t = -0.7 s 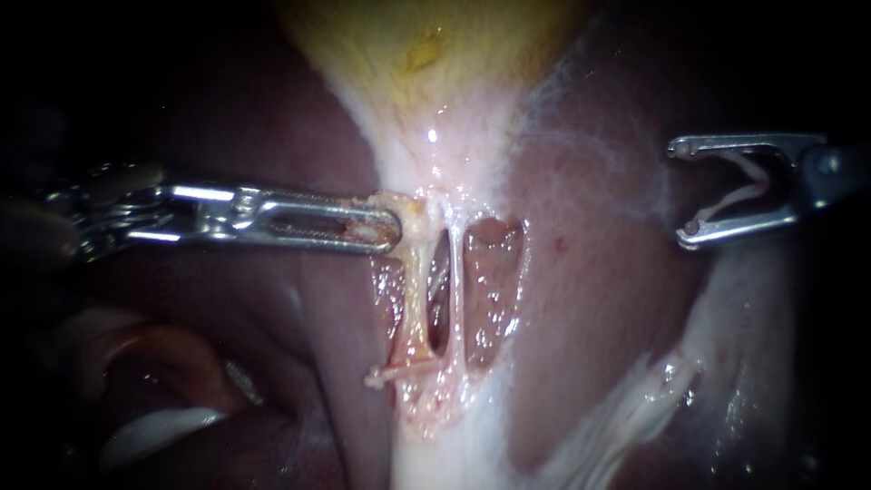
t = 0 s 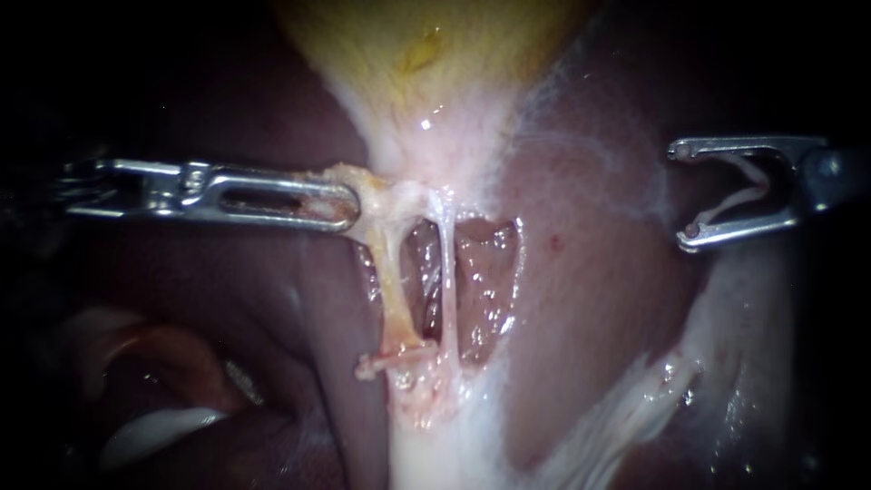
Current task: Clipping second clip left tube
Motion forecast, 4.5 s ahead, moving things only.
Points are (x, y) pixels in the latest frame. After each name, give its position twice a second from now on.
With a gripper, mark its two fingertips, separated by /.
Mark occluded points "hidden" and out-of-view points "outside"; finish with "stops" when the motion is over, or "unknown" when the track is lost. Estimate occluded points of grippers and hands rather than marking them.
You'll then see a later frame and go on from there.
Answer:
white surgical clip: (725, 193) (663, 230) (600, 268) (540, 295) (489, 311) (446, 329) (410, 344) (391, 354) (386, 351) (385, 345)
right gripper: (671, 150)/(680, 244) (612, 187)/(619, 279) (553, 225)/(557, 314) (494, 255)/(498, 341) (444, 275)/(446, 359) (402, 296)/(404, 376) (366, 317)/(370, 390) (346, 328)/(350, 394) (342, 332)/(346, 381) (343, 335)/(348, 362)

